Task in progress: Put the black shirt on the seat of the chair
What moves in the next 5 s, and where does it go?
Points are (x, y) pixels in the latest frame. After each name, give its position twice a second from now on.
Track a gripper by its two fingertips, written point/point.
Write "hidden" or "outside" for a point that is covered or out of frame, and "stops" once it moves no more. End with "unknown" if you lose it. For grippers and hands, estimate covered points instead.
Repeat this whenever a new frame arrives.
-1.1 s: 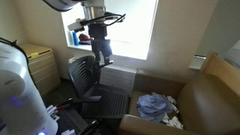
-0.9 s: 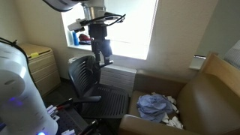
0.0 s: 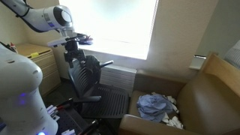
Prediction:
gripper: (83, 67)/(73, 68) (82, 52)/(75, 55) (84, 52)/(76, 52) (90, 46)/(83, 43) (90, 60)/(83, 58) (93, 63)/(88, 60) (93, 67)/(89, 64) (92, 66)/(91, 65) (93, 65)/(93, 65) (101, 59)/(101, 59) (93, 60)/(90, 57)

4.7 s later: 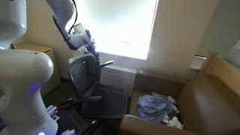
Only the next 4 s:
black shirt: (94, 67) (94, 67) (93, 66) (94, 65) (99, 60) (106, 53) (109, 45) (91, 43) (86, 63)
gripper: (99, 59)/(97, 58) (94, 60)/(89, 57) (94, 61)/(90, 58) (93, 60)/(92, 59) (99, 55)/(99, 55) (115, 33)/(115, 33) (108, 22)/(108, 22) (88, 9)/(88, 9) (89, 24)/(89, 23)

